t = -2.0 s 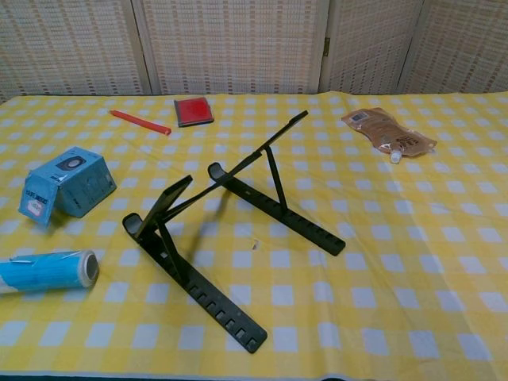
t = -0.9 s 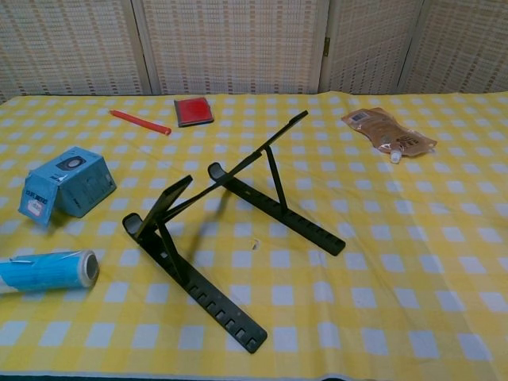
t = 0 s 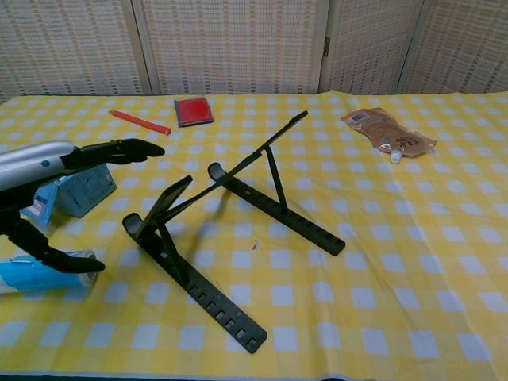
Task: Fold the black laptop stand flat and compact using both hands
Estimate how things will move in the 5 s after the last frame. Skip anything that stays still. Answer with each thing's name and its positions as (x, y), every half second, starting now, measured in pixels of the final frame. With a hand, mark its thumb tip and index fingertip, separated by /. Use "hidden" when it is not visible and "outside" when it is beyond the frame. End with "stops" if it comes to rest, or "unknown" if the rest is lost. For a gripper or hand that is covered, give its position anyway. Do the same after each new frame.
black laptop stand: (222, 226) (222, 226) (217, 203) (208, 190) (201, 185) stops
left robot hand: (105, 267)/(164, 152) (187, 225)/(214, 121) (173, 169)/(177, 100) (154, 141)/(150, 95) (142, 141)/(140, 102) (138, 151)/(142, 112) (137, 168)/(141, 118) (131, 190)/(136, 141) (133, 187)/(130, 147) (136, 195)/(135, 151) (143, 192)/(149, 154)

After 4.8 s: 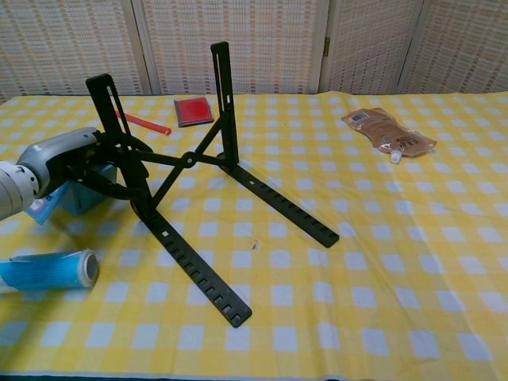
black laptop stand: (199, 185) (199, 185) (199, 185) (199, 185) (202, 186) (209, 195) (226, 226) (225, 233) stops
left robot hand: (145, 193)/(152, 151) (141, 191)/(144, 158) (137, 192)/(138, 158) (139, 191)/(143, 155) (144, 184)/(156, 140) (148, 183)/(174, 123) (142, 206)/(188, 132) (123, 209)/(166, 137) (126, 220)/(167, 149) (130, 228)/(171, 153) (137, 237)/(177, 162)
right robot hand: outside outside outside outside outside outside outside outside (480, 194)/(414, 104) (404, 206)/(346, 135) (360, 218)/(306, 155)

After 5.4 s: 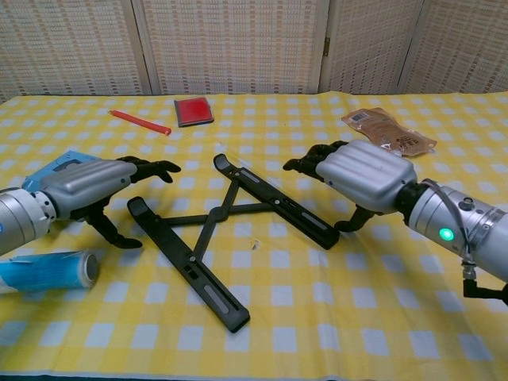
black laptop stand: (225, 233) (214, 237) (204, 237) (205, 240) (205, 240) (205, 240) (203, 241) (200, 242) (203, 244) (207, 248) (211, 248)
left robot hand: (142, 244)/(181, 169) (144, 248)/(181, 173) (137, 242)/(177, 167) (121, 235)/(164, 160) (125, 231)/(166, 161) (128, 233)/(168, 163) (130, 234)/(170, 165) (137, 236)/(176, 168) (150, 240)/(188, 170) (167, 246)/(204, 173) (177, 250)/(217, 177)
right robot hand: (334, 227)/(283, 167) (319, 239)/(264, 182) (298, 255)/(237, 187) (314, 224)/(240, 151) (305, 243)/(230, 178) (297, 254)/(236, 202) (289, 260)/(236, 218) (278, 262)/(224, 223) (267, 268)/(210, 227) (253, 276)/(194, 235) (248, 278)/(189, 237)

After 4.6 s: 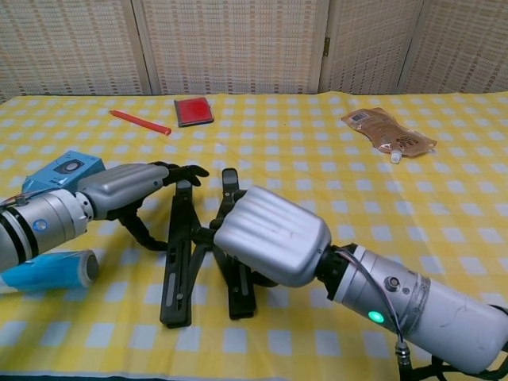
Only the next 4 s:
left robot hand: (171, 247)/(209, 174) (179, 251)/(219, 178) (151, 218)/(188, 139) (129, 201)/(163, 119) (111, 198)/(143, 119) (101, 199)/(130, 122) (100, 202)/(130, 123) (101, 203)/(130, 124) (103, 200)/(132, 120)
right robot hand: (251, 277)/(191, 237) (247, 278)/(188, 237) (263, 272)/(173, 224) (270, 269)/(167, 240) (259, 273)/(157, 262) (248, 277)/(148, 270) (243, 274)/(157, 265) (237, 273)/(161, 261) (232, 268)/(147, 252)

